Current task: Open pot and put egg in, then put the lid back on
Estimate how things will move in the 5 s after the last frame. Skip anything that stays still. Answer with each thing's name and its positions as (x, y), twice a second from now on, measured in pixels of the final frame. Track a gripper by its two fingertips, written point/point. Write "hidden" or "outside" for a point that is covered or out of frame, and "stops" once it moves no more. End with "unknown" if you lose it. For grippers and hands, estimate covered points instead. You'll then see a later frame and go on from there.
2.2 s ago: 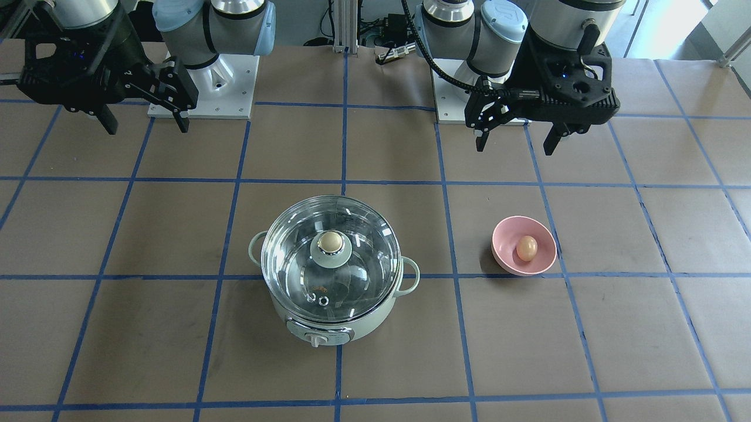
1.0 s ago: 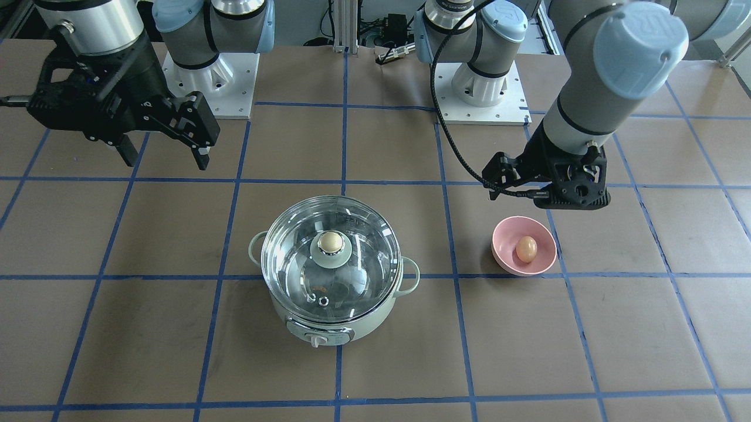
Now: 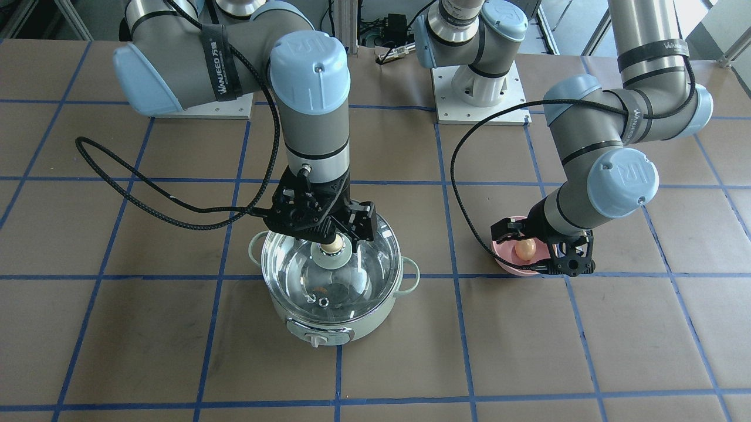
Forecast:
glass pot lid with knob: (331, 257) (332, 258) (334, 260) (294, 254) (239, 245) (181, 237) (117, 232) (70, 232) (56, 232) (42, 232) (43, 232)
brown egg: (527, 249) (527, 249) (527, 249) (527, 249) (527, 249) (527, 249) (525, 251) (523, 251) (522, 251) (521, 251) (514, 237)
robot's left gripper: (541, 238)/(498, 240) (540, 239)/(499, 241) (536, 241)/(497, 242) (541, 241)/(501, 241) (543, 241)/(503, 241) (540, 243)/(502, 241) (536, 244)/(498, 242) (533, 246)/(497, 244) (523, 246)/(503, 245) (523, 246)/(504, 245) (531, 231)/(511, 232)
robot's right gripper: (352, 249)/(301, 236) (356, 258)/(308, 246) (347, 256)/(319, 249) (342, 245)/(315, 238) (275, 232)/(245, 228) (191, 227)/(158, 226) (108, 220)/(73, 222) (75, 220)/(39, 223) (50, 219)/(14, 223) stops

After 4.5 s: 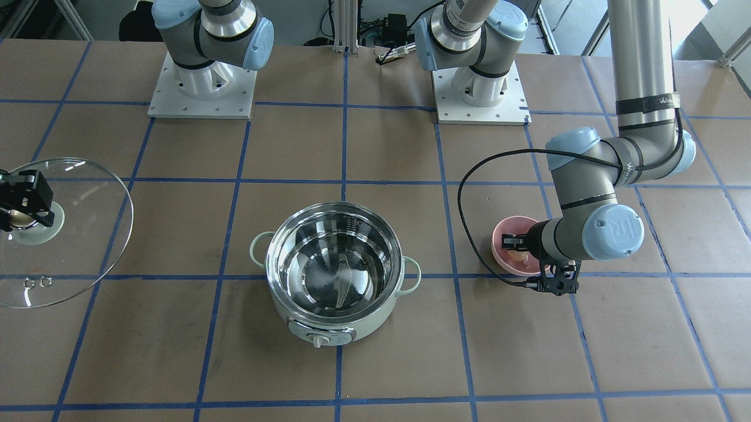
glass pot lid with knob: (42, 232) (43, 232) (44, 232) (45, 233) (45, 233) (61, 233) (92, 232) (124, 231) (222, 241) (283, 248) (307, 253)
brown egg: (521, 251) (514, 237) (460, 237) (360, 251) (349, 269) (347, 278) (353, 278) (359, 278) (370, 276) stops
robot's left gripper: (523, 246)/(504, 245) (531, 231)/(511, 232) (466, 224)/(442, 223) (370, 251)/(346, 248) (349, 272)/(326, 269) (347, 273)/(324, 270) (366, 244)/(318, 237) (423, 166)/(369, 161) (505, 123)/(449, 120) (528, 120)/(470, 118) (527, 120)/(470, 119)
robot's right gripper: (45, 219)/(10, 223) (46, 220)/(11, 223) (47, 220)/(12, 223) (48, 220)/(13, 223) (48, 220)/(13, 223) (50, 219)/(15, 222) (64, 220)/(30, 222) (124, 219)/(90, 218) (227, 227)/(195, 223) (316, 241)/(287, 237) (346, 253)/(319, 248)

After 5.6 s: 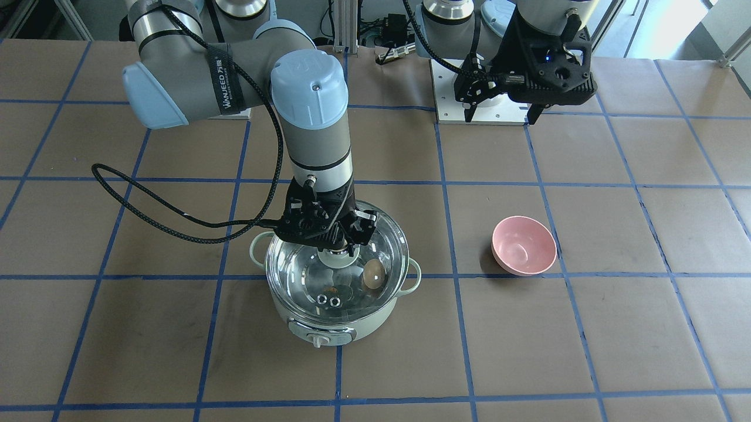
robot's right gripper: (350, 253)/(323, 248) (348, 253)/(322, 248) (347, 253)/(321, 249) (347, 253)/(320, 249) (346, 253)/(320, 248) (344, 252)/(318, 247) (347, 253)/(304, 245) (290, 237)/(231, 233) (196, 156)/(127, 160) (192, 129)/(122, 139) (189, 132)/(121, 143)

